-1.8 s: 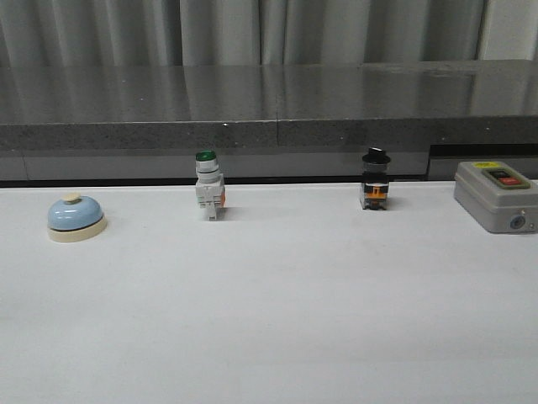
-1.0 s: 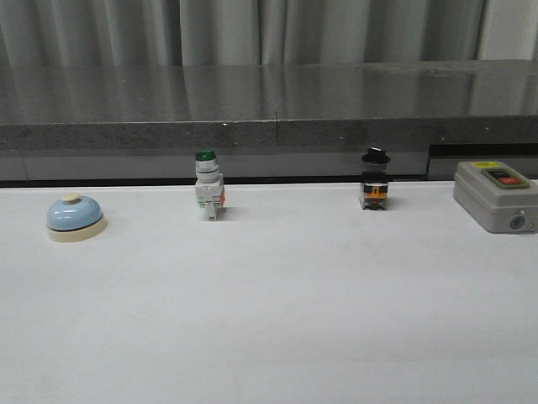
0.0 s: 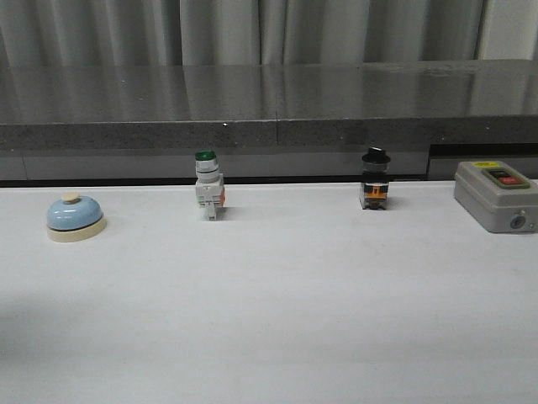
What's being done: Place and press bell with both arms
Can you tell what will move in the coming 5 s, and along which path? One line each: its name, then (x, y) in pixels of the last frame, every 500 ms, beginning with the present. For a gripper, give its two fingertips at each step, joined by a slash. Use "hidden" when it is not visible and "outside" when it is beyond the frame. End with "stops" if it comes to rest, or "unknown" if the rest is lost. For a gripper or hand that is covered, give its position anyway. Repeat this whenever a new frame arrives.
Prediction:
blue bell with cream base: (76, 218) (76, 218) (76, 218) (76, 218) (80, 189) (86, 152) (147, 152) (268, 209) (279, 246) (282, 257) (283, 258)
robot's left gripper: outside outside (23, 135)/(80, 132) (43, 201)/(96, 201) (49, 231)/(98, 232) (50, 214)/(89, 214) (143, 135)/(184, 140) (259, 220)/(300, 234) (260, 259)/(300, 275) (261, 260)/(314, 281) (266, 177)/(325, 189)

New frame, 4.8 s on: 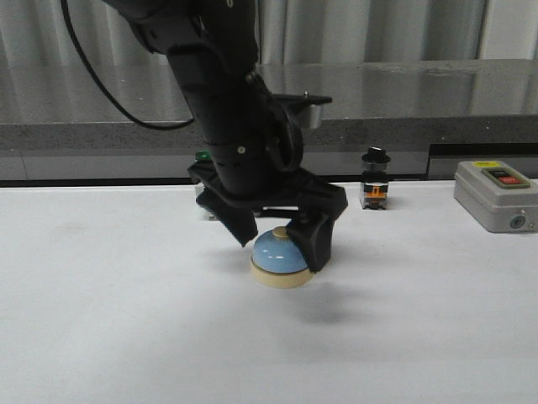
robot's left gripper: (260, 247)/(316, 267) (220, 58)/(280, 56) outside outside outside outside outside outside outside outside outside

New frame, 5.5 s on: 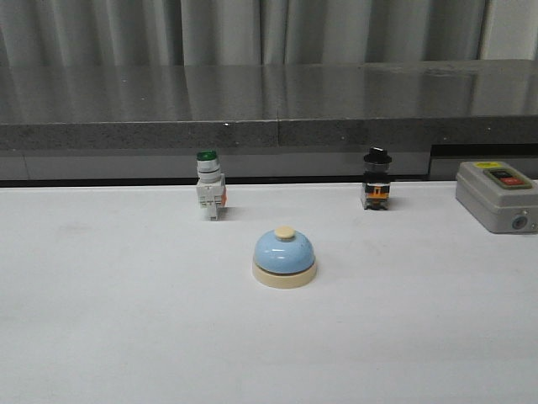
robot's right gripper: outside outside outside (503, 103)/(503, 103) (337, 170)/(337, 170) (288, 212)/(288, 212) (284, 221)/(284, 221) (284, 230)/(284, 230) (356, 99)/(356, 99) outside outside

